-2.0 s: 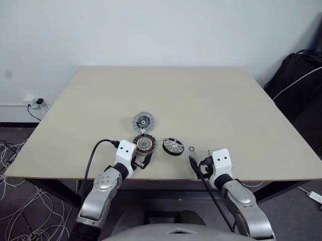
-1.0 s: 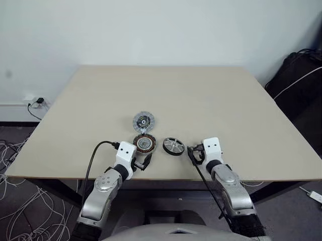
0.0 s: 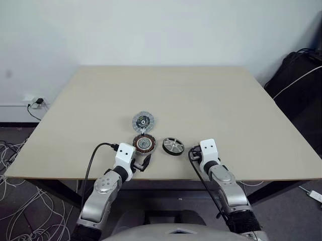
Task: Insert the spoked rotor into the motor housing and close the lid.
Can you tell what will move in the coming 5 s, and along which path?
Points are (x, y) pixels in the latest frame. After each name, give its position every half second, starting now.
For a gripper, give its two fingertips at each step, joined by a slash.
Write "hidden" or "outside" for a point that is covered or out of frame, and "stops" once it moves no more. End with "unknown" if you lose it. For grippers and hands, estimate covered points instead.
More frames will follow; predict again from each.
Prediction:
small metal ring: (192, 149) (191, 136) (157, 132) (143, 143) (141, 143) stops
left gripper: (132, 148)/(151, 154) (132, 148)/(151, 154) (125, 151)/(145, 158) (120, 153)/(140, 159) stops
right gripper: (191, 149)/(195, 148) (189, 136)/(194, 134) (155, 133)/(159, 130) (142, 145)/(146, 142) (139, 144)/(143, 141) (138, 144)/(142, 141) (137, 145)/(142, 141) (140, 151)/(144, 145) (139, 147)/(143, 143) stops

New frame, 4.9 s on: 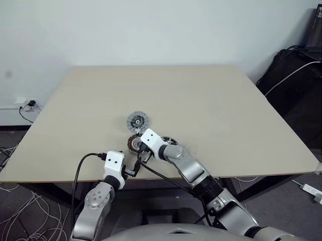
round lid with circuit board: (137, 122) (139, 122) (140, 122) (140, 122) (140, 122) (140, 122) (140, 122) (140, 122) (142, 122) stops
right gripper: (138, 147)/(142, 143) (137, 147)/(141, 143) (135, 148)/(139, 143) (134, 148)/(139, 143) (133, 148)/(138, 143) (133, 145)/(137, 141) (139, 145)/(143, 142) (138, 130)/(143, 127) (167, 152)/(180, 138) (165, 158)/(176, 154) (169, 154)/(182, 145)

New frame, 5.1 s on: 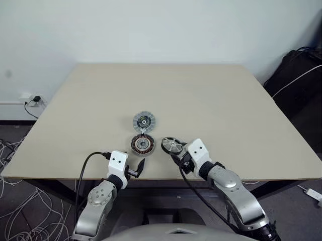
spoked rotor: (172, 146) (173, 146) (173, 146) (173, 145) (173, 143) (173, 143) (173, 143) (173, 143) (173, 143) (173, 143) (176, 140)
right gripper: (170, 154)/(183, 143) (161, 157)/(177, 144) (165, 159)/(180, 145) (168, 155)/(180, 143) (170, 151)/(178, 141) stops

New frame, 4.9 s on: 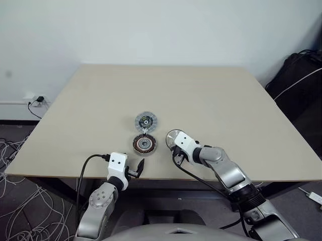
spoked rotor: (176, 140) (172, 139) (153, 138) (143, 139) (140, 141) stops
right gripper: (171, 149)/(179, 140) (166, 148)/(174, 139) (147, 146)/(154, 136) (135, 148)/(142, 135) (132, 149)/(139, 136) (131, 149)/(138, 136) (127, 152)/(136, 133) (125, 151)/(138, 127) (133, 142)/(145, 126) (134, 142)/(140, 132) (131, 142)/(135, 135)

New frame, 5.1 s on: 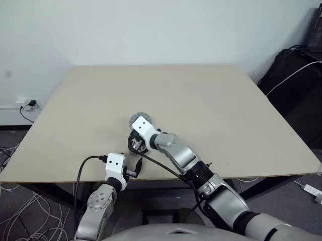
spoked rotor: (139, 143) (139, 144) (138, 144) (139, 144) (139, 144) (140, 144) (142, 141) (146, 141) (154, 147) (156, 148) (153, 147)
motor housing with copper coils: (139, 145) (139, 145) (139, 146) (139, 146) (140, 146) (140, 145) (142, 143) (146, 143) (153, 148) stops
round lid with circuit board: (141, 123) (141, 123) (140, 123) (140, 123) (141, 123) (143, 123) (153, 123) (159, 125) (166, 128) (170, 130) (170, 130)
right gripper: (130, 142)/(134, 135) (133, 143)/(137, 137) (138, 144)/(142, 139) (139, 148)/(142, 138) (140, 154)/(142, 138) (142, 155)/(144, 136) (144, 153)/(146, 134) (148, 153)/(151, 134) (157, 159)/(160, 139) (159, 161)/(163, 139) (156, 161)/(163, 138)

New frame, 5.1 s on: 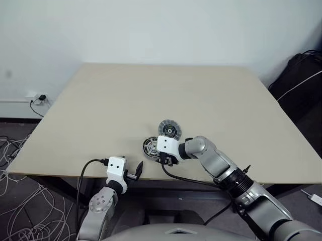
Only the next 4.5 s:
spoked rotor: (153, 147) (154, 146) (158, 144) (158, 144) (157, 144) (157, 143) (158, 143) (171, 143) (194, 146) (182, 150)
motor housing with copper coils: (153, 148) (154, 148) (159, 145) (159, 145) (158, 146) (157, 145) (159, 145) (171, 145) (194, 147) (182, 152)
round lid with circuit board: (170, 131) (171, 132) (181, 140) (181, 139) (180, 137) (179, 137) (180, 139) (194, 144) (217, 148) (206, 146)
right gripper: (155, 161)/(163, 138) (158, 159)/(163, 137) (158, 156)/(162, 137) (157, 158)/(162, 136) (156, 160)/(161, 135) (156, 158)/(160, 135) (158, 156)/(162, 136) (168, 155)/(174, 136) (190, 158)/(196, 138) (182, 163)/(186, 143)

